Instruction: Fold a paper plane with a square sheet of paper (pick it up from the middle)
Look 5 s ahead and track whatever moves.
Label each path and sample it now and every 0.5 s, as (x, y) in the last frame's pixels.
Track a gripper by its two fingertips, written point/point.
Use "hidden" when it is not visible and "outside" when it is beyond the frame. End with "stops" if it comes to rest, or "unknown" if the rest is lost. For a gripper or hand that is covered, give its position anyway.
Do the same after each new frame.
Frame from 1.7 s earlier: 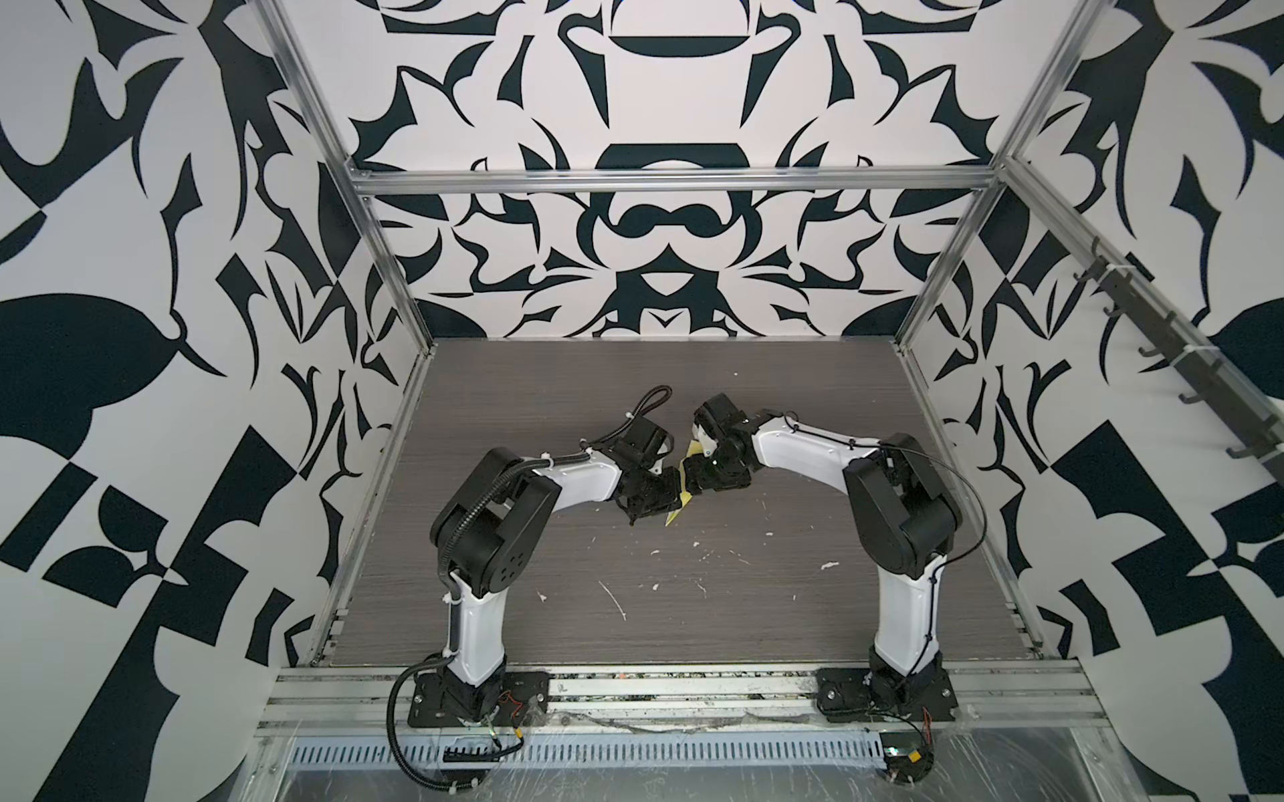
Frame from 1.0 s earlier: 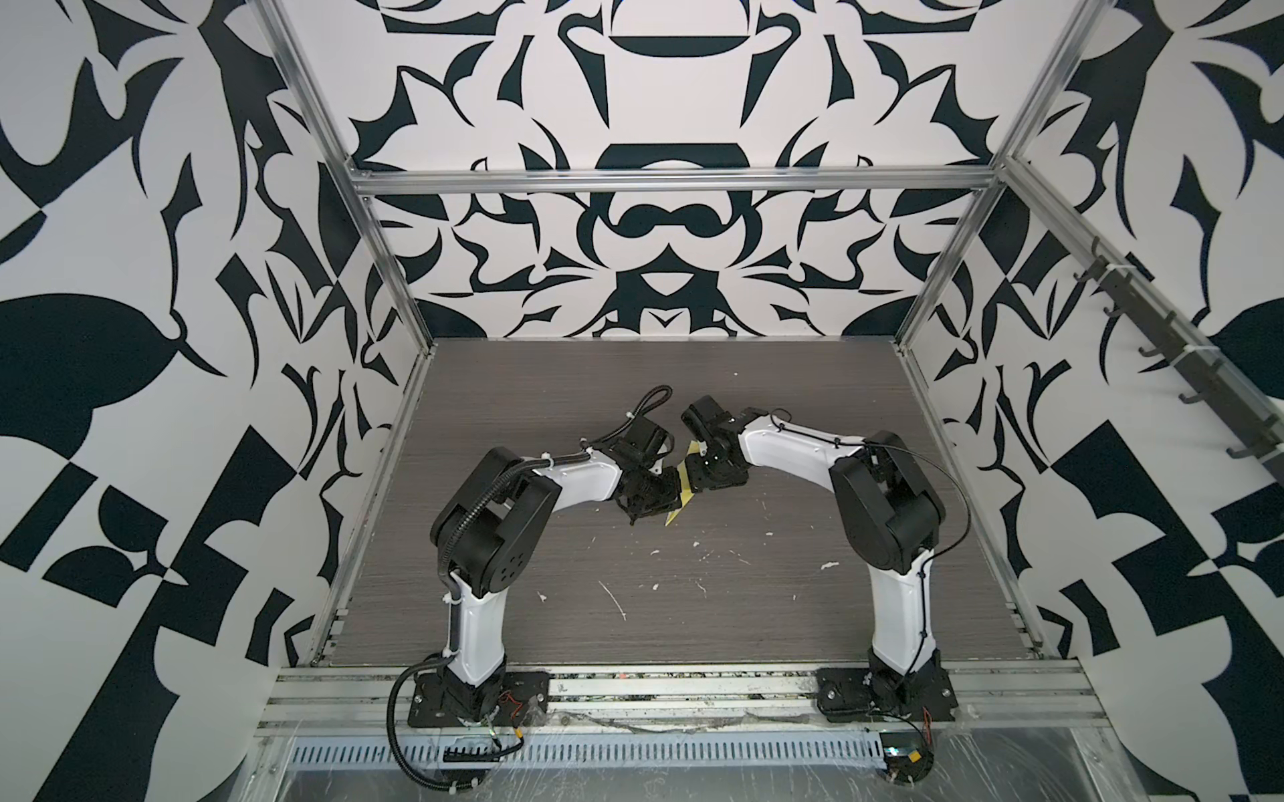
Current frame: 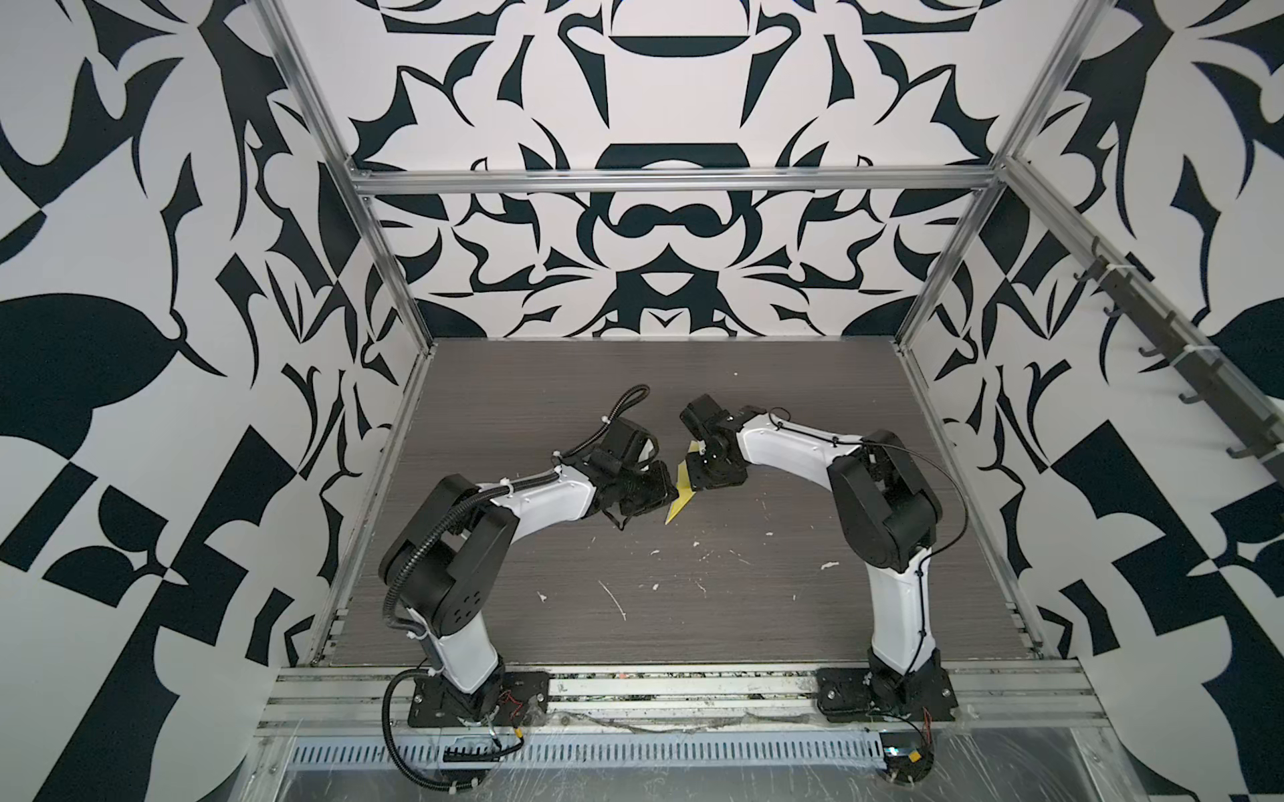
robot's left gripper: (675, 496)/(678, 495) (682, 504)/(682, 504) (676, 507)/(676, 507) (673, 509)/(673, 509) (671, 511)/(671, 511) (683, 499)/(683, 499) (678, 511)/(678, 511) (673, 515)/(673, 515) (674, 518)/(674, 518) (666, 528)/(666, 528) (682, 507)/(682, 507)

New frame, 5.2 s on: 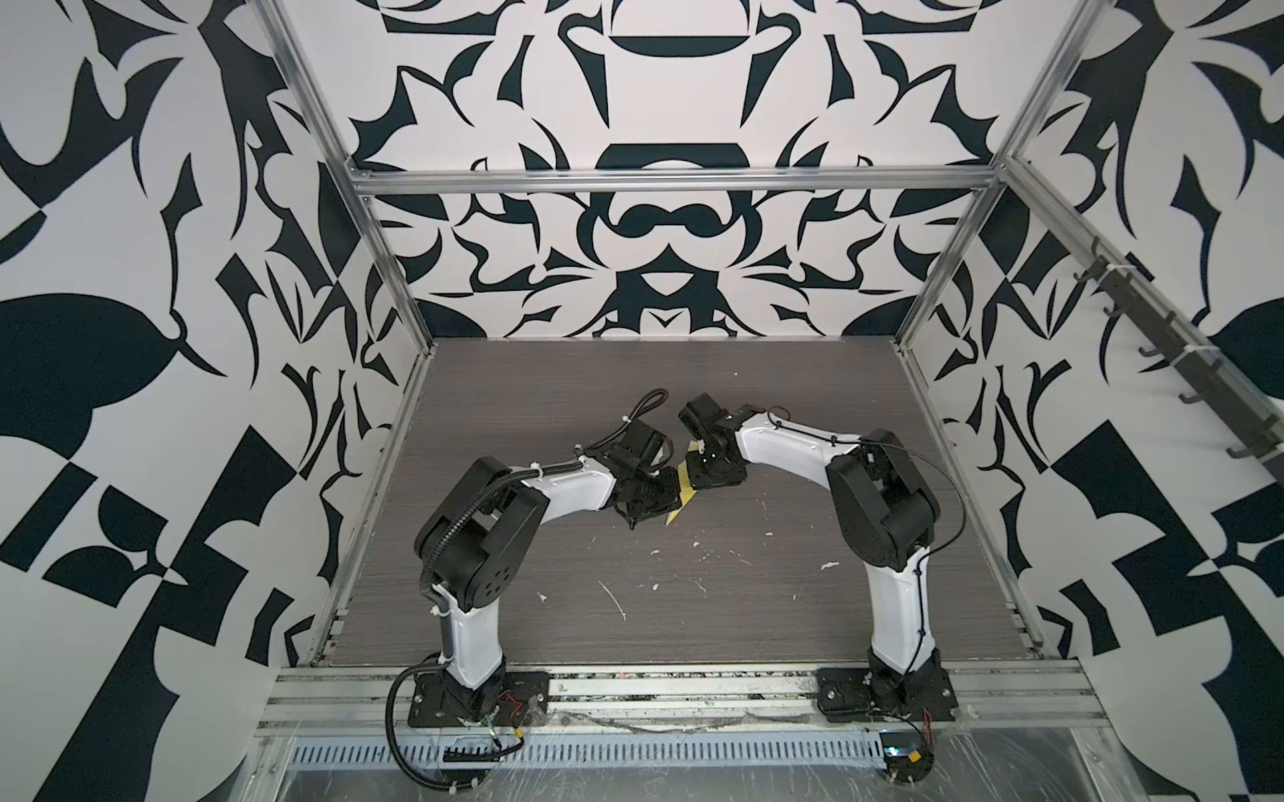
robot's right gripper: (702, 490)/(722, 487) (702, 490)/(722, 487) (705, 483)/(726, 482) (688, 480)/(692, 480) (681, 504)/(681, 504) (692, 493)/(692, 493) (689, 481)/(689, 481) (691, 481)/(691, 481) (709, 471)/(709, 471) stops

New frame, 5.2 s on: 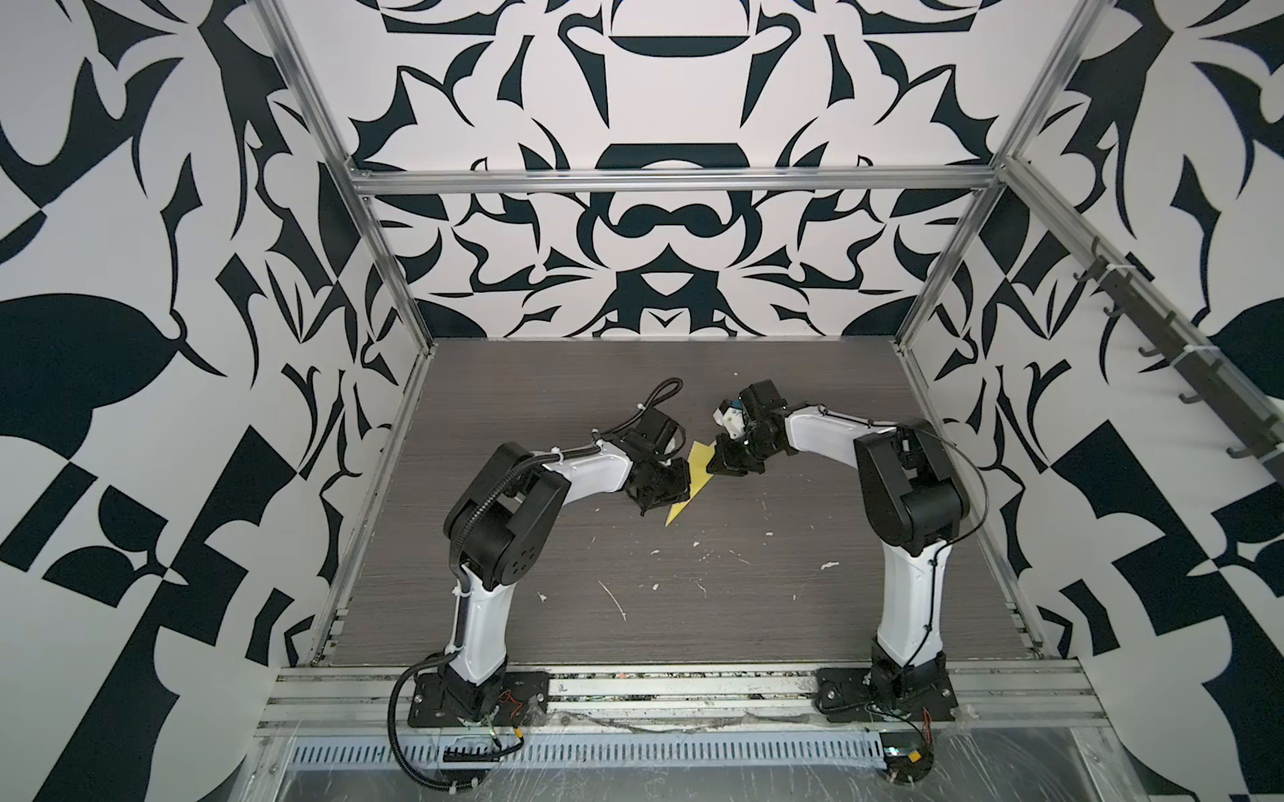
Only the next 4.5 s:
robot's right gripper: (709, 470)/(709, 470) (693, 472)/(693, 472) (697, 478)/(697, 478) (719, 467)/(719, 467) (744, 456)/(744, 456) (695, 466)/(695, 466) (714, 466)/(714, 466) (741, 452)/(741, 452) (706, 455)/(706, 455) (695, 482)/(695, 482)

